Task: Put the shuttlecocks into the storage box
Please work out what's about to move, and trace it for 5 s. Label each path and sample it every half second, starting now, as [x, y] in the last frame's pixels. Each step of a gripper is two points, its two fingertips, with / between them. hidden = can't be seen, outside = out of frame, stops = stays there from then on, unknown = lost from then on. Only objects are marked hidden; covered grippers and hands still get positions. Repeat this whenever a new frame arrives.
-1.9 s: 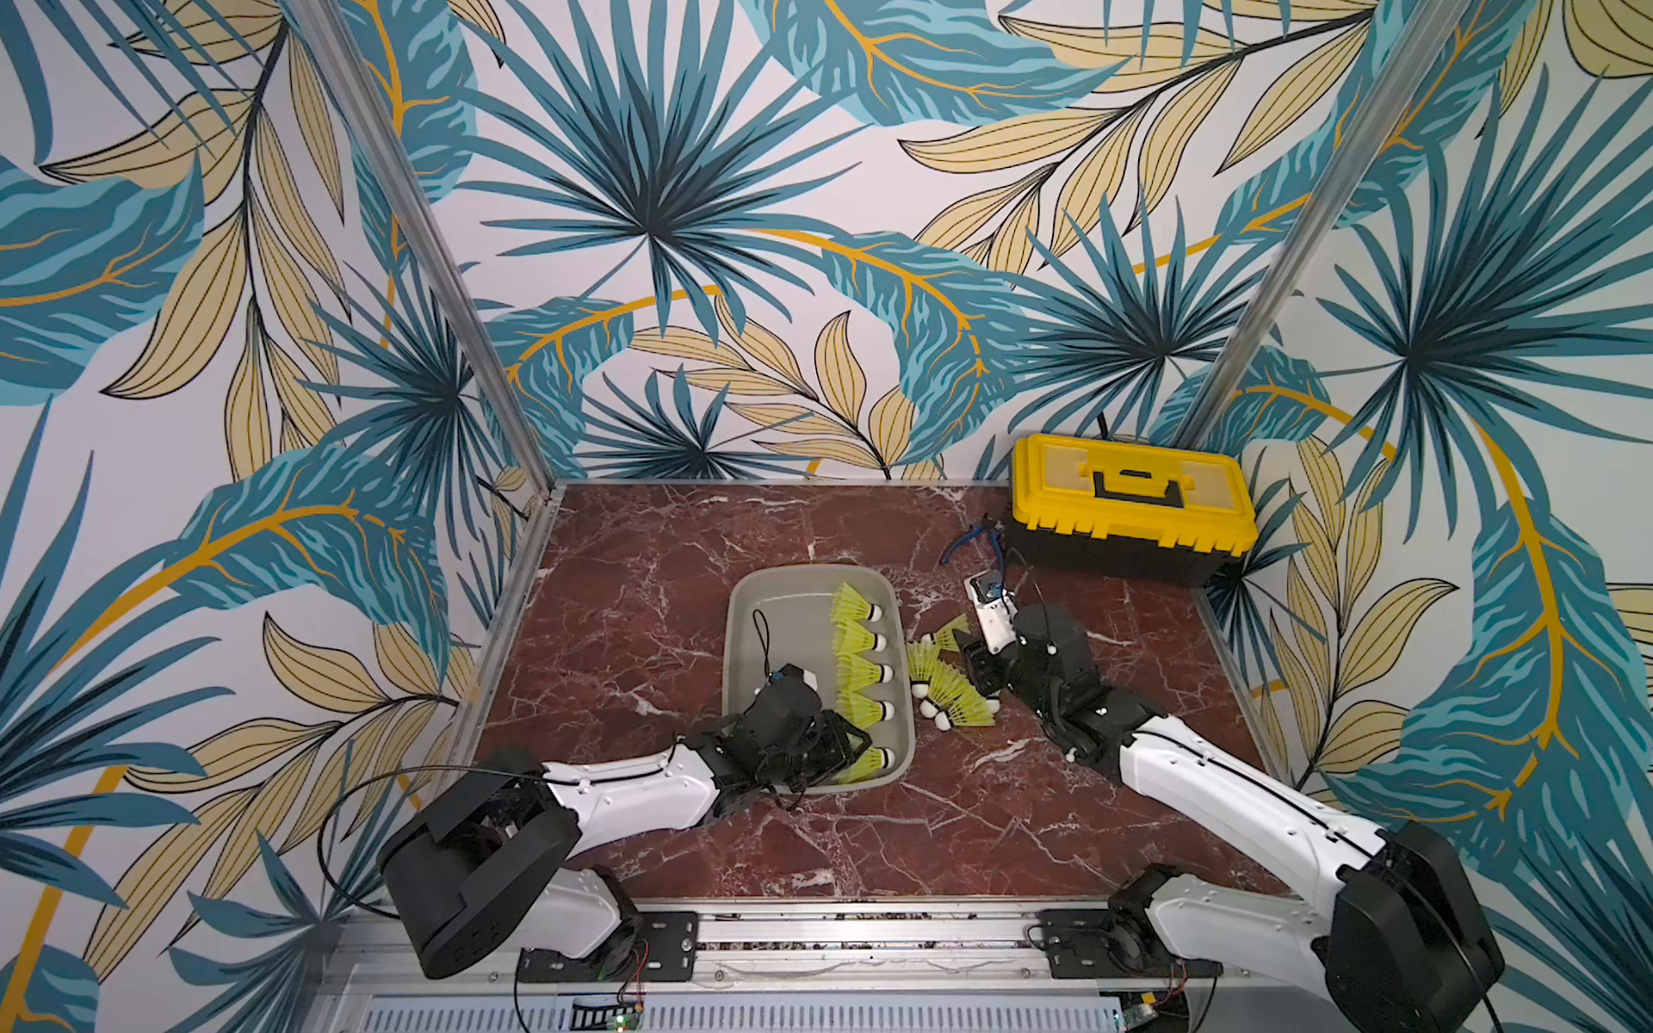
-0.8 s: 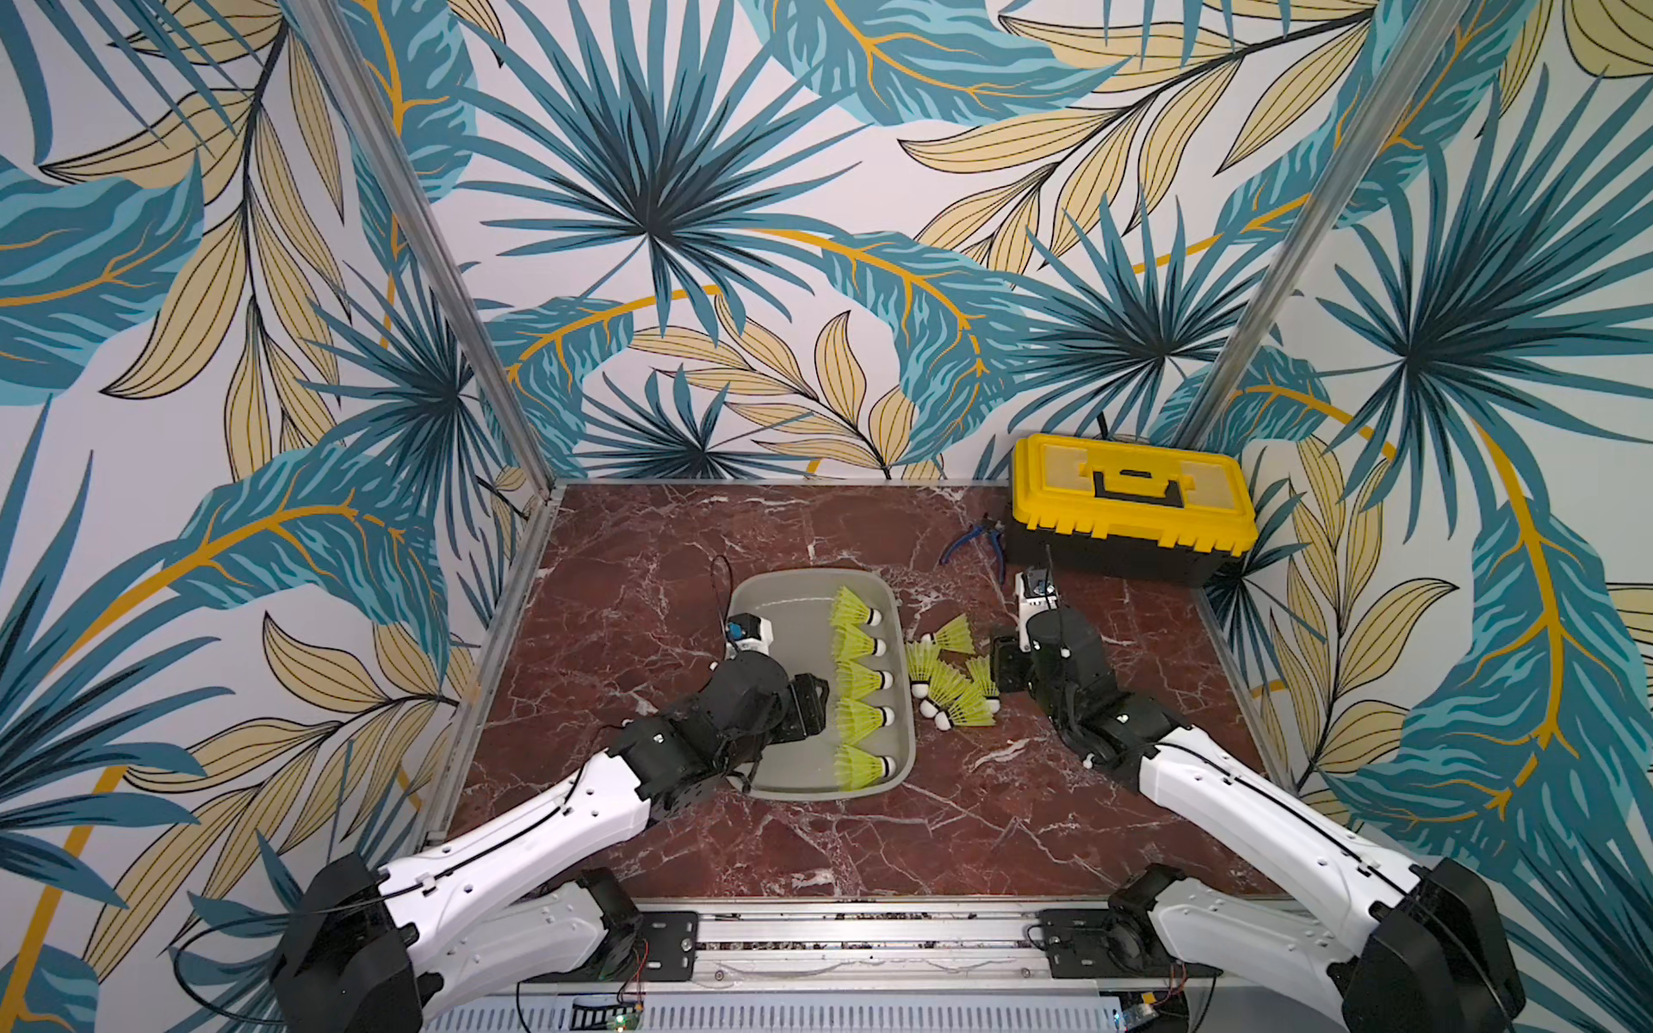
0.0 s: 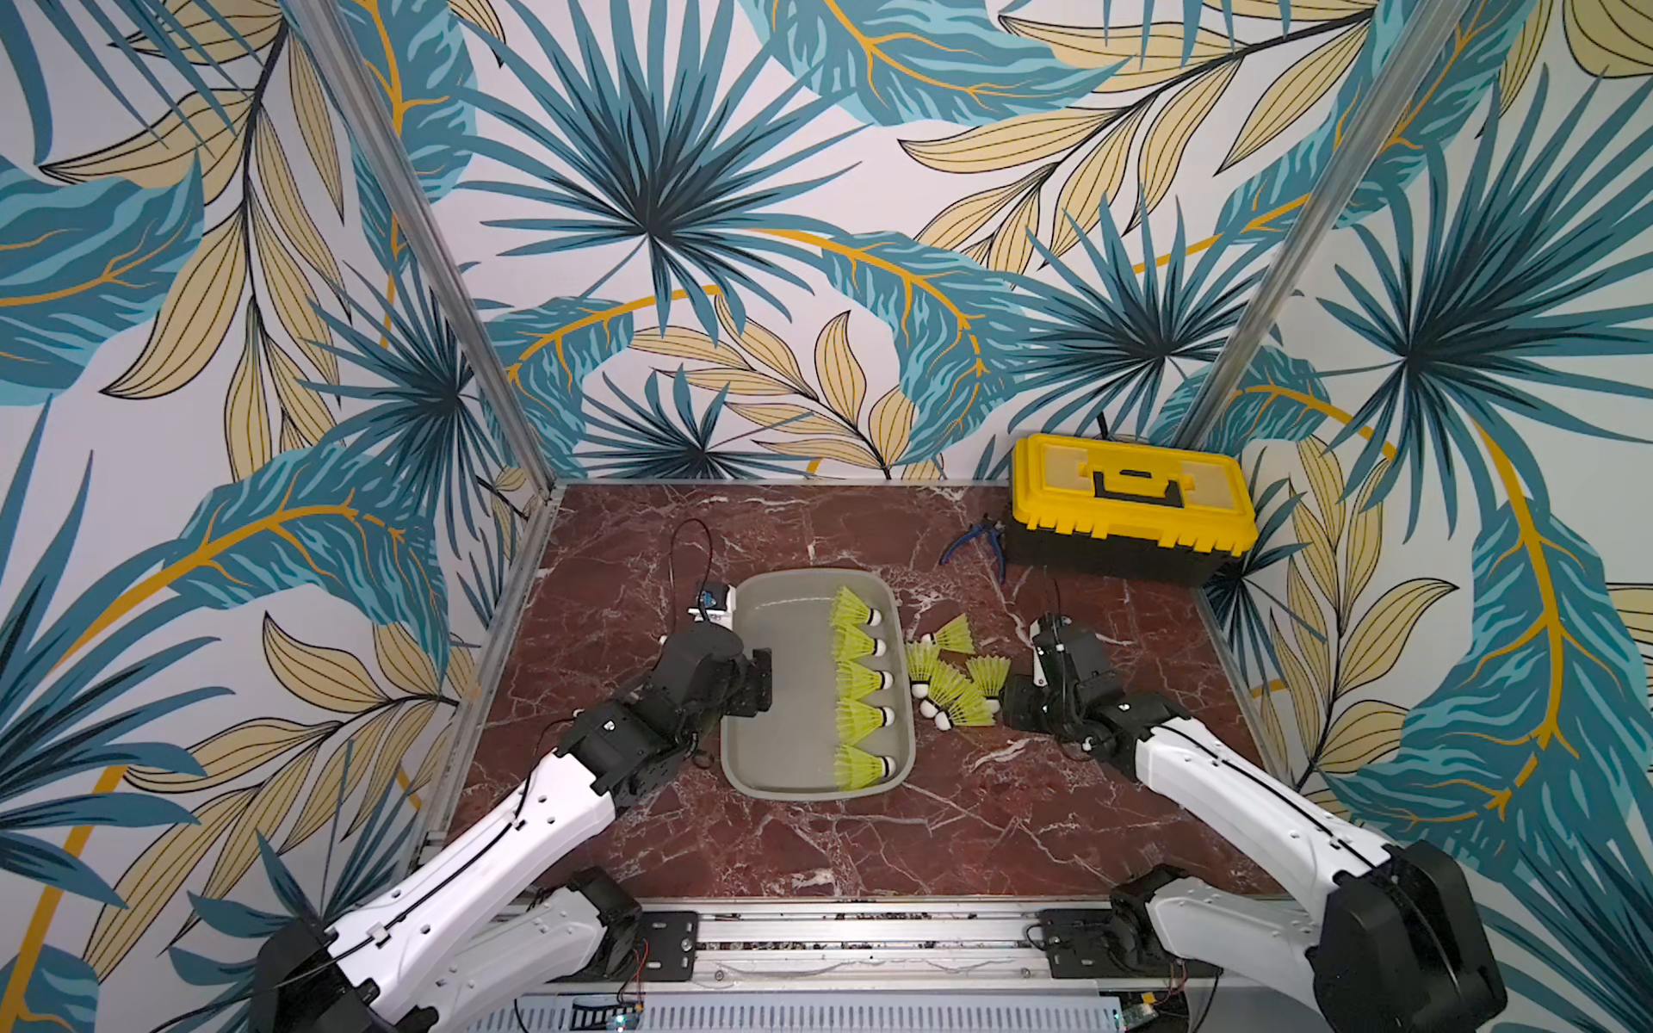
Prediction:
yellow shuttlecock: [987, 679] [987, 679] [984, 679] hidden [1005, 633] [965, 622] [918, 634] [893, 650] [890, 649] [861, 617] [817, 598]
robot's left gripper: [713, 651]/[767, 654] [710, 647]/[765, 651] [707, 646]/[763, 649] [707, 644]/[763, 648] [718, 646]/[774, 654] [812, 607]/[857, 632] [858, 603]/[888, 637] [872, 627]/[890, 651] [886, 657]/[887, 657] [875, 611]/[875, 611] [810, 578]/[810, 578]
robot's right gripper: [1000, 696]/[1030, 699] [989, 701]/[1014, 704] [981, 694]/[1003, 697] [985, 696]/[1003, 700] [998, 673]/[1012, 675] [959, 645]/[970, 638] [910, 664]/[917, 653] [894, 686]/[898, 675] [892, 686]/[897, 673] [909, 671]/[930, 643] [953, 642]/[987, 621]

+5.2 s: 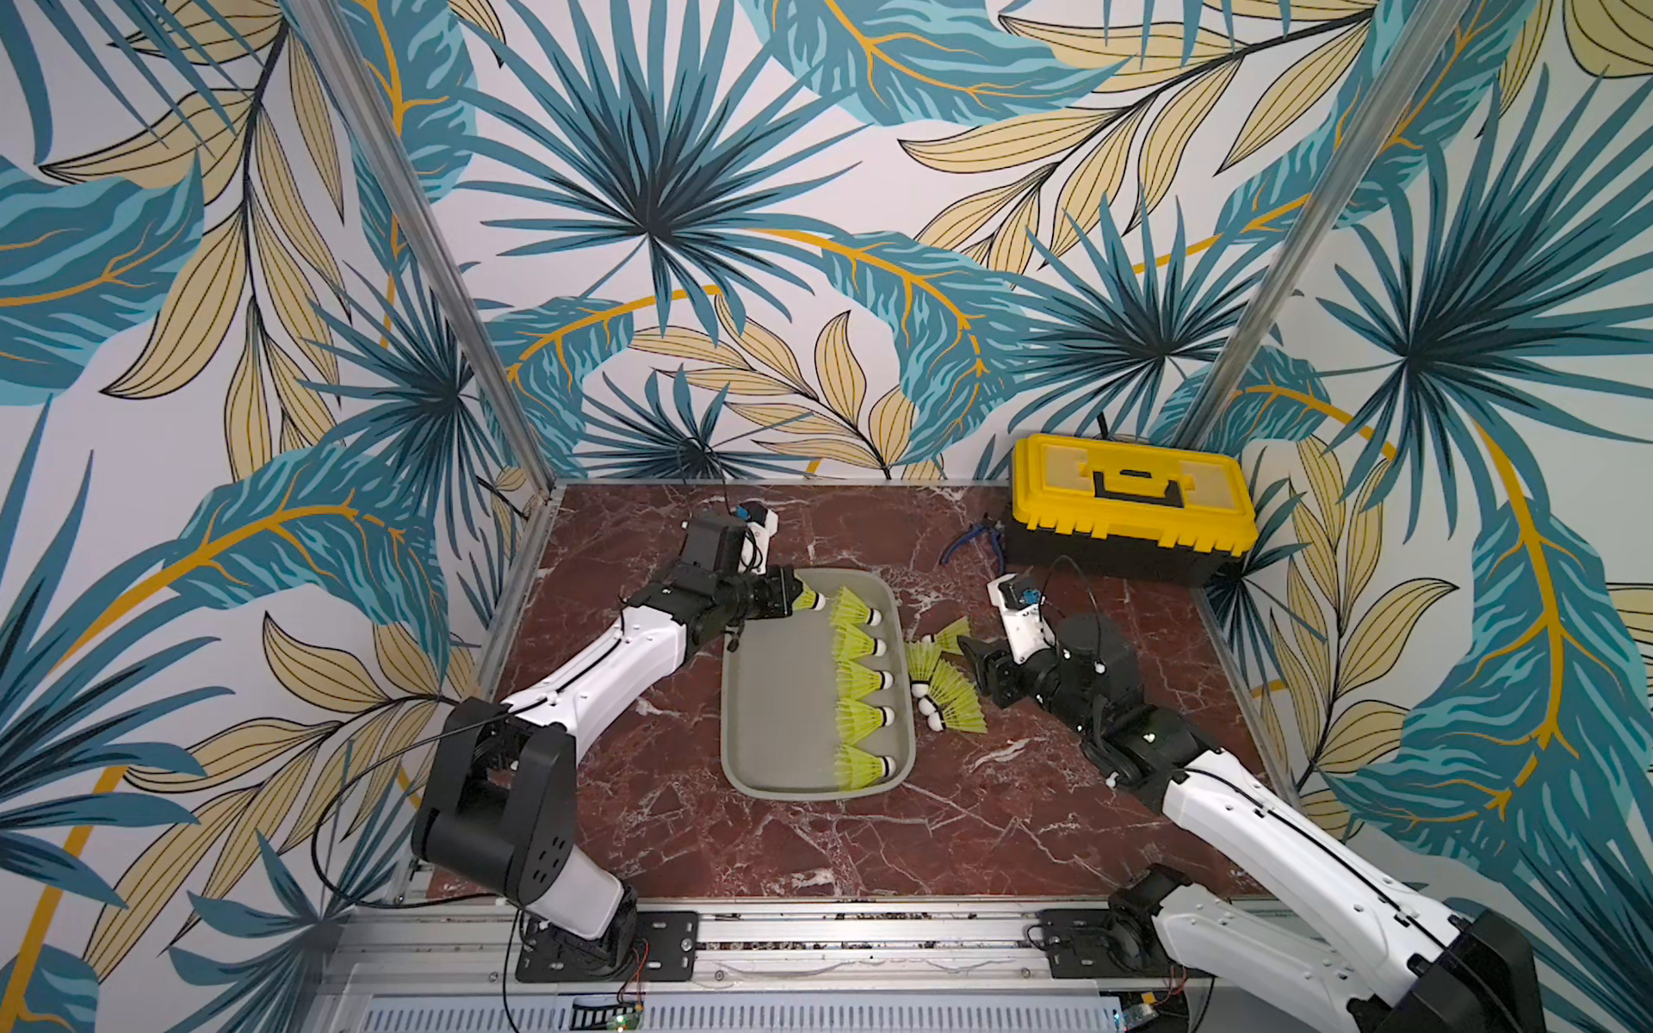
yellow shuttlecock: [801, 599] [787, 621] [780, 625] stops
robot's left gripper: [799, 588]/[799, 588] [787, 609]/[787, 609] [781, 616]/[781, 616] [776, 616]/[776, 616] [773, 605]/[773, 605] [764, 604]/[780, 600] [758, 607]/[781, 602] [752, 595]/[782, 589] [726, 565]/[762, 560] [711, 605]/[747, 598] [710, 607]/[747, 599]
robot's right gripper: [960, 638]/[996, 619] [963, 638]/[999, 619] [963, 637]/[1000, 619] [963, 640]/[999, 622] [962, 641]/[999, 623] [962, 642]/[998, 624] [961, 643]/[997, 625] [958, 649]/[993, 634] [946, 665]/[979, 661] [938, 699]/[967, 702] [930, 716]/[958, 723]

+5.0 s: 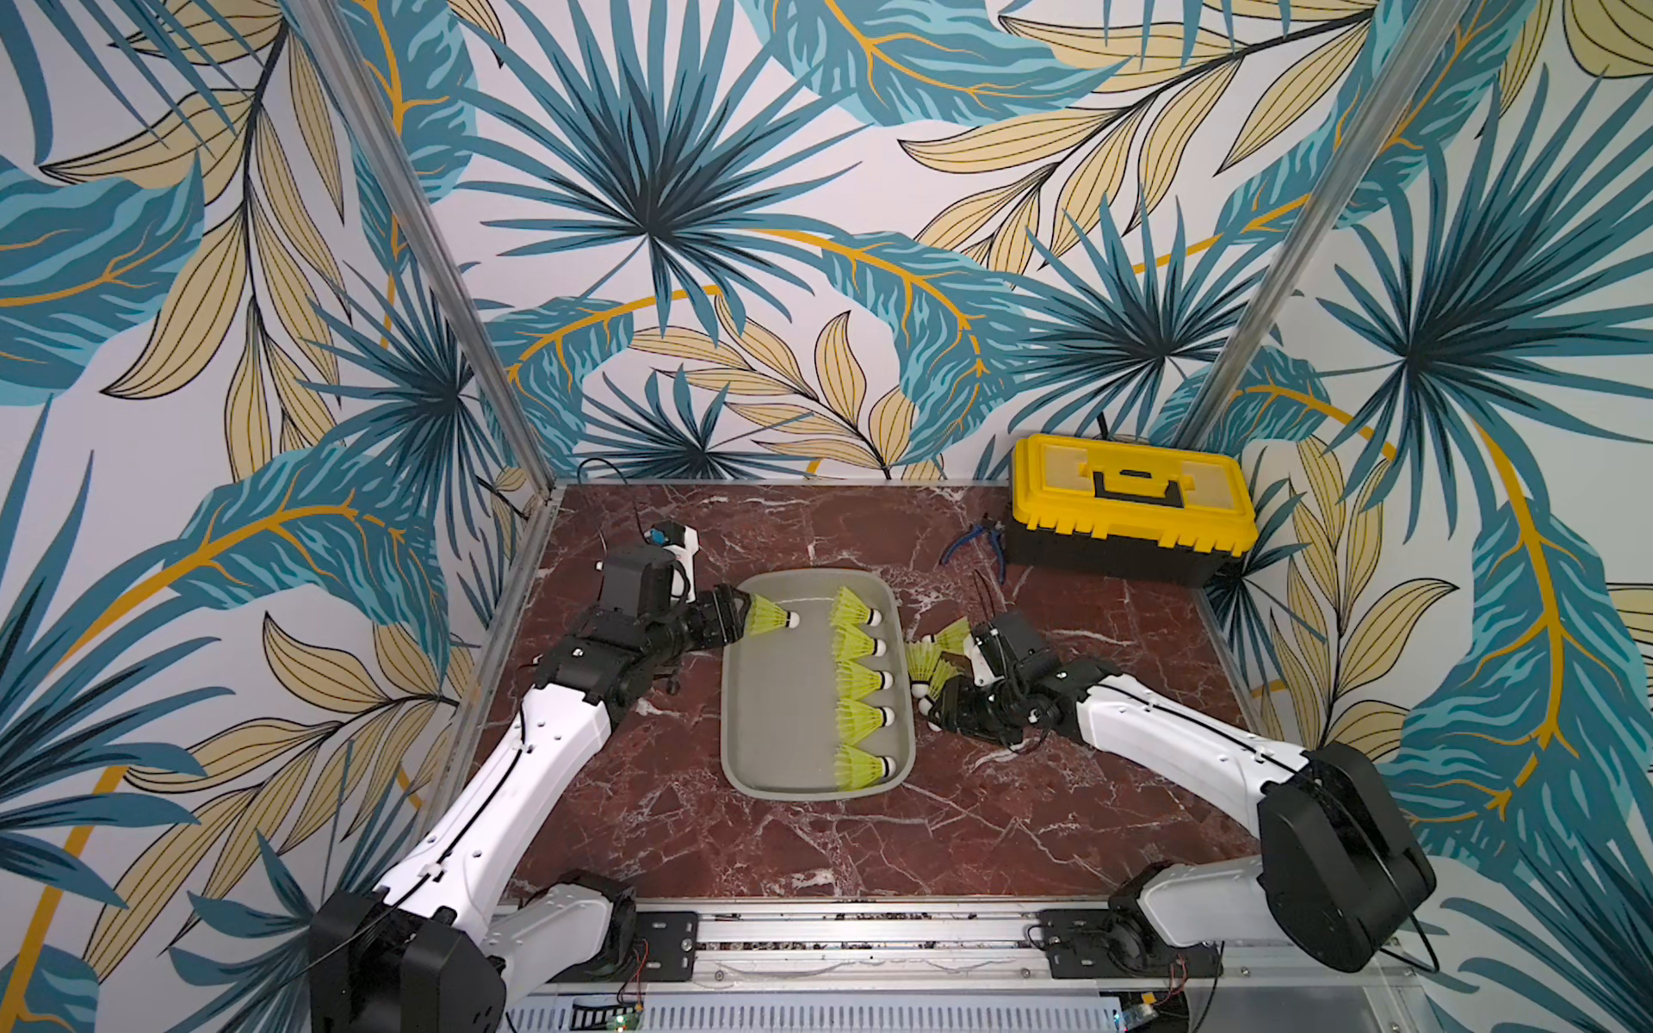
yellow shuttlecock: [945, 687] [945, 687] [943, 687] [943, 687] [948, 692] [948, 692] [945, 687] [938, 651] [882, 657] [862, 669] [856, 668]
robot's left gripper: [710, 607]/[747, 599] [707, 615]/[744, 607] [707, 618]/[744, 611] [707, 622]/[744, 614] [708, 622]/[745, 614] [709, 622]/[746, 615] [718, 623]/[754, 619] [761, 618]/[792, 623] [813, 636]/[838, 649] [831, 650]/[848, 661] [848, 666]/[852, 669]
robot's right gripper: [930, 716]/[958, 723] [948, 712]/[979, 721] [963, 705]/[996, 716] [960, 708]/[988, 718] [982, 714]/[1000, 718] [986, 711]/[1000, 715] [975, 686]/[989, 687] [939, 680]/[950, 671] [885, 684]/[891, 671] [865, 697]/[868, 683] [858, 697]/[862, 683]

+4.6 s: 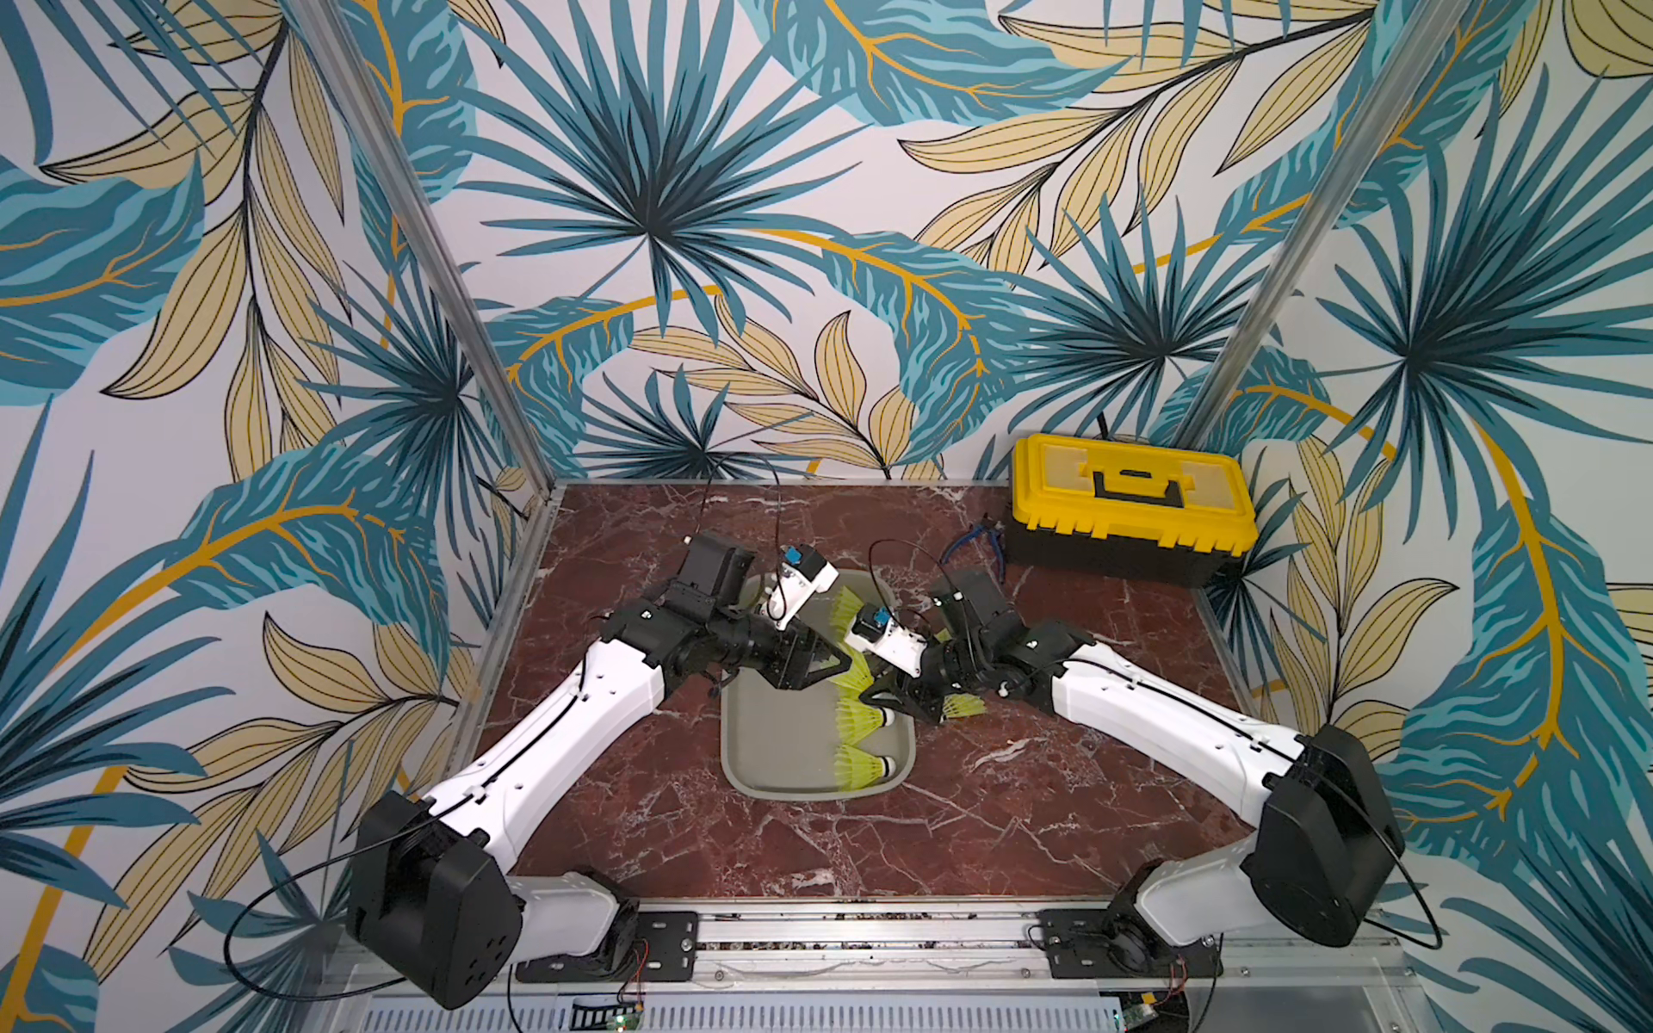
yellow shuttlecock: [858, 671] [856, 668] [836, 658] [807, 646] [796, 659] [783, 675] [774, 667] [769, 655] stops
robot's left gripper: [834, 653]/[850, 664] [849, 667]/[849, 667] [837, 628]/[837, 628] [803, 638]/[803, 638] [788, 647]/[788, 647] [781, 662]/[781, 662] [770, 653]/[770, 653] [767, 640]/[767, 640] [762, 640]/[764, 640] [756, 643]/[767, 640] [749, 642]/[774, 636]
robot's right gripper: [862, 698]/[866, 684] [858, 698]/[862, 681] [876, 678]/[899, 643] [910, 644]/[943, 617] [936, 639]/[974, 616] [943, 637]/[982, 616] [944, 640]/[983, 620] stops

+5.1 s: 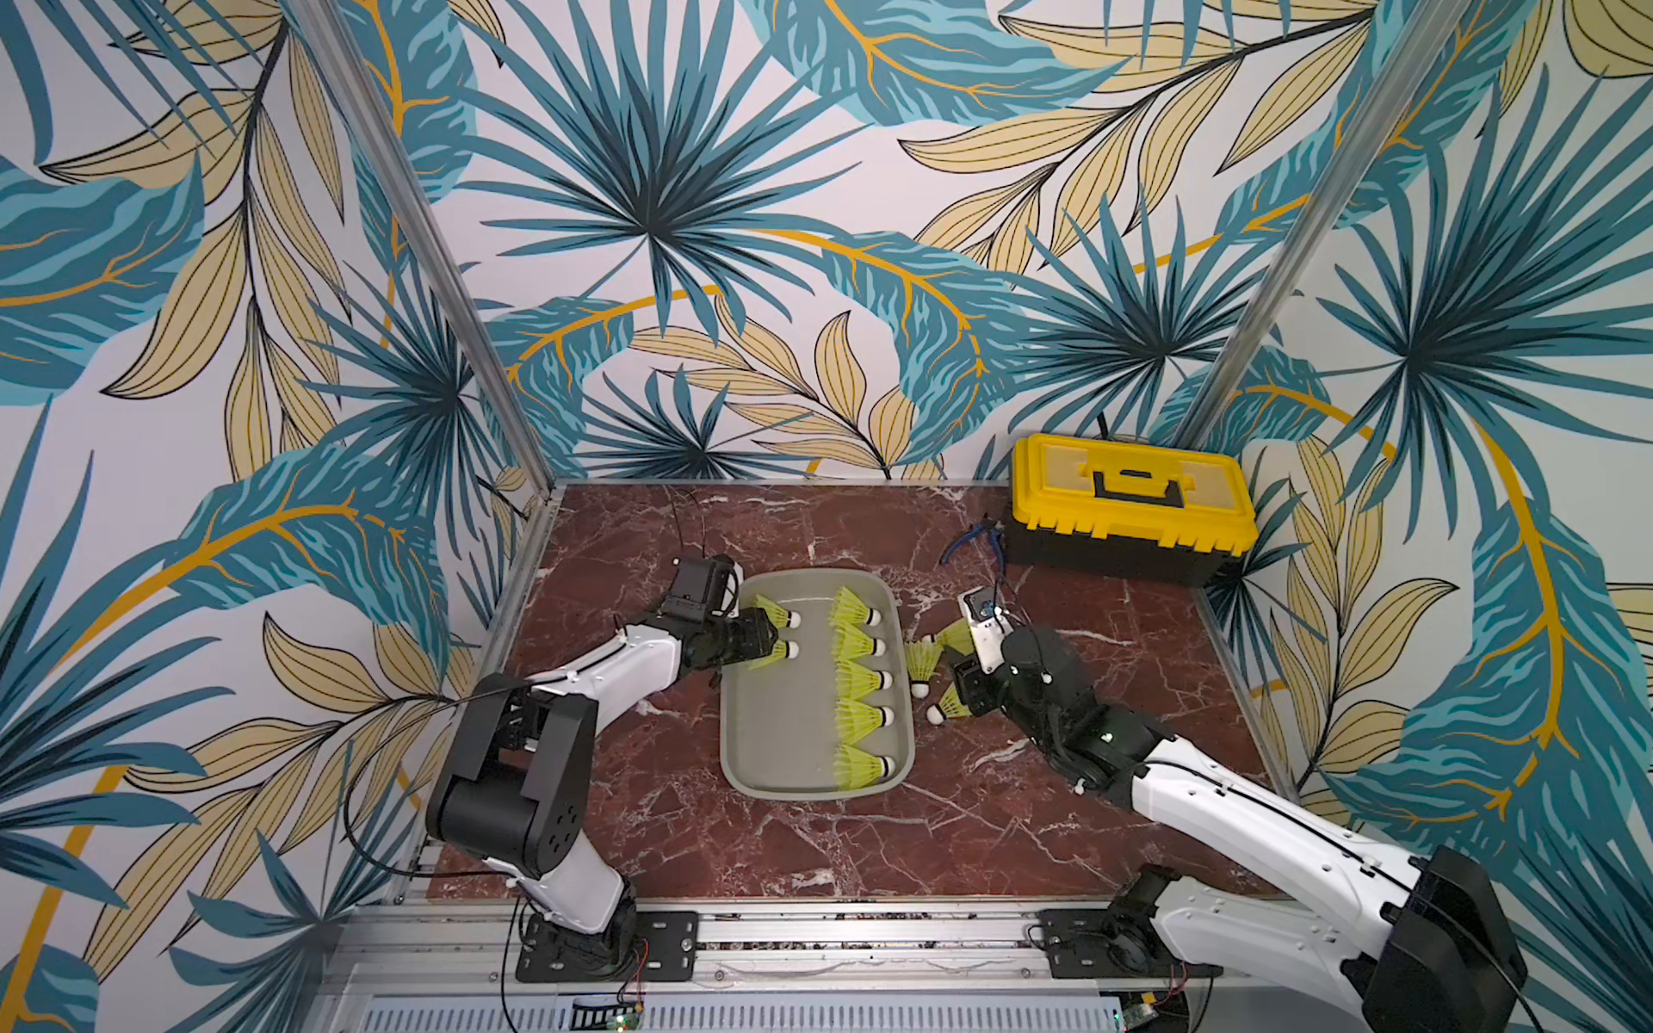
yellow shuttlecock: [956, 705] [956, 705] [956, 705] [956, 705] hidden hidden hidden hidden [922, 664] [886, 660] [861, 663]
robot's left gripper: [747, 641]/[775, 634] [742, 618]/[774, 611] [722, 614]/[757, 607] [722, 624]/[757, 616] [722, 624]/[757, 616] [722, 627]/[757, 618] [722, 628]/[757, 619] [725, 628]/[760, 621] [751, 636]/[782, 635] [806, 636]/[831, 647] [824, 655]/[842, 668]
robot's right gripper: [948, 648]/[986, 629] [952, 662]/[992, 652] [950, 692]/[990, 693] [942, 700]/[976, 715] [936, 708]/[963, 724] [933, 707]/[955, 720] [943, 708]/[956, 714] [960, 697]/[975, 699] [939, 679]/[951, 670] [886, 680]/[894, 666] [863, 690]/[868, 676]

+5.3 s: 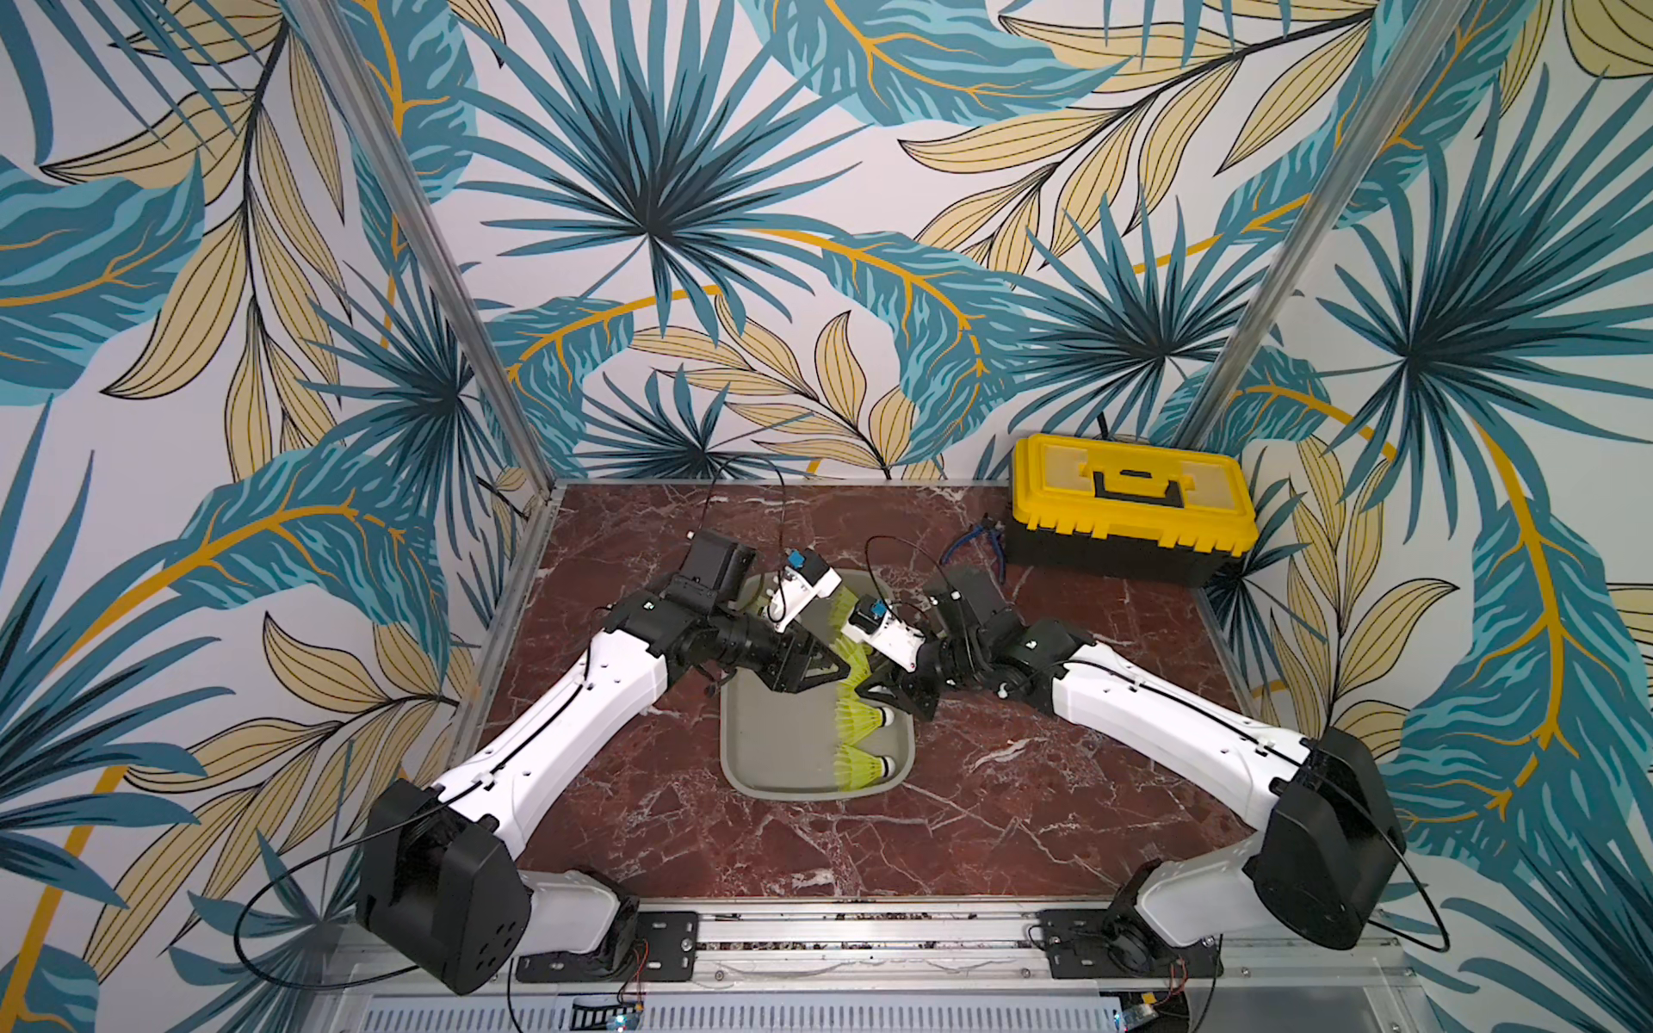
yellow shuttlecock: [855, 666] [855, 664] [839, 633] [805, 649] [790, 679] [785, 685] [780, 691] [775, 694] stops
robot's left gripper: [836, 661]/[848, 671] [848, 663]/[848, 663] [836, 627]/[836, 627] [803, 641]/[803, 641] [789, 666]/[789, 666] [780, 676]/[780, 676] [775, 681]/[775, 681] [767, 683]/[767, 683] [758, 681]/[758, 681] stops
robot's right gripper: [858, 691]/[863, 677] [858, 693]/[867, 670] [891, 671]/[916, 641] [933, 651]/[967, 626] [945, 652]/[980, 628] stops

